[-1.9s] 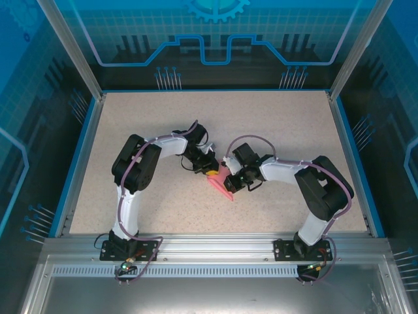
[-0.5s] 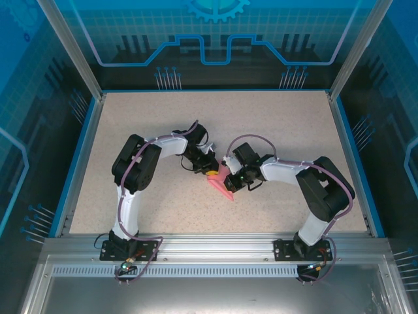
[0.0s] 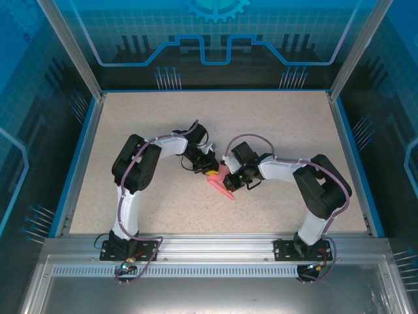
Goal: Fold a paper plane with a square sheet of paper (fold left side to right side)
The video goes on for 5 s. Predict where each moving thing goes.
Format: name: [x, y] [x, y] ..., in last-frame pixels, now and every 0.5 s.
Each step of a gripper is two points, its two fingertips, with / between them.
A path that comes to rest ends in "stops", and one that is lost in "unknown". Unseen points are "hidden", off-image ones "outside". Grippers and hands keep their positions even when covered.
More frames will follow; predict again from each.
robot's left gripper: [217, 174]/[218, 174] [217, 174]/[218, 174] [217, 174]/[218, 174] [217, 174]/[218, 174] [211, 161]/[214, 160] [216, 177]/[217, 177] [218, 183]/[220, 182] [216, 185]/[217, 185] stops
robot's right gripper: [226, 186]/[226, 186] [226, 186]/[226, 186] [227, 187]/[227, 187] [226, 187]/[226, 187] [226, 187]/[226, 187] [226, 187]/[226, 187] [226, 187]/[226, 187] [226, 187]/[226, 187] [225, 180]/[229, 178] [221, 194]/[223, 193] [224, 197]/[227, 197]

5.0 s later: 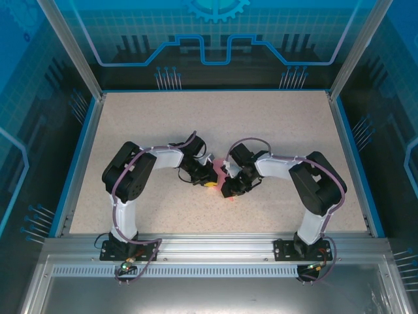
robot's left gripper: [216, 185]/[217, 185] [215, 185]/[217, 185] [216, 185]/[217, 185] [216, 185]/[217, 185] [220, 182]/[221, 182] [224, 192]/[225, 192] [223, 194]/[223, 194] [221, 192]/[222, 192] [206, 183]/[206, 183] [198, 175]/[204, 175] [204, 183]/[213, 179]
robot's right gripper: [224, 197]/[227, 197] [226, 198]/[228, 198] [237, 205]/[238, 205] [230, 198]/[230, 198] [231, 198]/[231, 198] [231, 198]/[231, 198] [231, 198]/[231, 198] [231, 198]/[231, 198] [231, 198]/[231, 198] [231, 191]/[237, 191] [229, 183]/[237, 180]

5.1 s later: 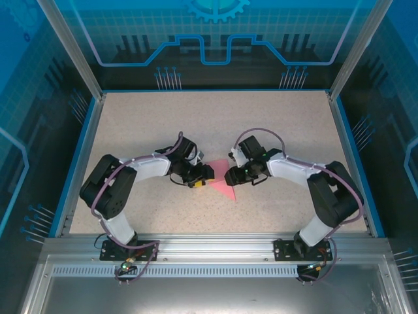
robot's left gripper: [205, 184]/[214, 180] [206, 187]/[216, 183] [211, 186]/[218, 182] [218, 177]/[221, 176] [219, 176]/[222, 174] [218, 176]/[220, 175] [214, 176]/[220, 173] [201, 168]/[210, 162] [201, 175]/[207, 172] [210, 180]/[217, 176] [213, 181]/[220, 177]
robot's right gripper: [227, 181]/[235, 179] [230, 179]/[230, 179] [231, 179]/[231, 179] [231, 174]/[239, 171] [226, 197]/[234, 190] [227, 195]/[232, 191] [229, 195]/[230, 194] [227, 193]/[227, 193] stops

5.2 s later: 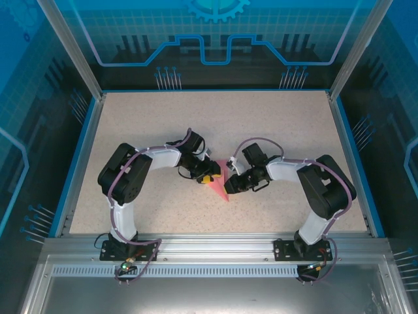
robot's left gripper: [213, 181]/[220, 177] [213, 181]/[220, 177] [213, 181]/[220, 177] [213, 181]/[220, 177] [213, 181]/[220, 177] [212, 181]/[220, 177] [211, 179]/[217, 176] [222, 169]/[225, 168] [222, 174]/[224, 172] stops
robot's right gripper: [224, 191]/[227, 191] [224, 180]/[228, 180] [223, 180]/[225, 180] [224, 181]/[224, 181] [225, 180]/[225, 180] [227, 183]/[227, 183] stops

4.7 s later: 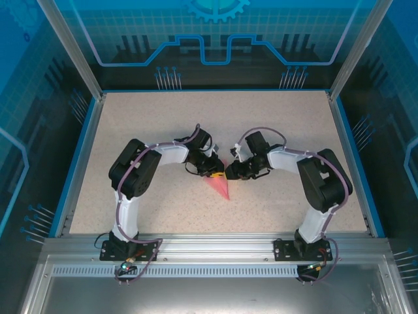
robot's left gripper: [221, 175]/[223, 174] [221, 175]/[223, 174] [221, 175]/[223, 174] [221, 175]/[223, 174] [221, 176]/[223, 175] [221, 176]/[223, 175] [221, 176]/[223, 175] [215, 169]/[217, 168] [203, 155]/[206, 154] [218, 173]/[221, 172] [224, 184]/[226, 184]
robot's right gripper: [225, 178]/[229, 178] [220, 191]/[222, 191] [222, 195]/[224, 195] [224, 197]/[226, 197] [226, 200]/[228, 200] [230, 201]/[232, 201] [224, 192]/[225, 192] [226, 192]/[226, 192] stops

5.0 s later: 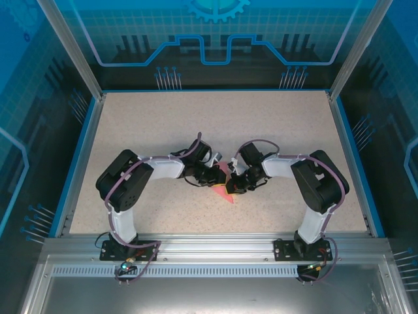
pink paper sheet: [219, 180] [219, 180] [219, 180] [220, 181] [221, 181] [222, 181] [222, 171] [220, 143] [223, 139] stops
robot's left gripper: [224, 184]/[226, 184] [224, 185]/[226, 185] [220, 176]/[221, 175] [213, 161]/[217, 160] [205, 166]/[211, 163] [215, 175]/[221, 171] [224, 167]/[224, 167] [220, 126]/[220, 126] stops
robot's right gripper: [227, 194]/[227, 194] [228, 194]/[228, 194] [228, 194]/[228, 194] [227, 193]/[229, 194] [235, 174]/[246, 174] [245, 173]/[257, 176] [248, 168]/[261, 174] [244, 154]/[249, 162] [226, 147]/[228, 153] [237, 145]/[240, 151] [227, 150]/[230, 157]

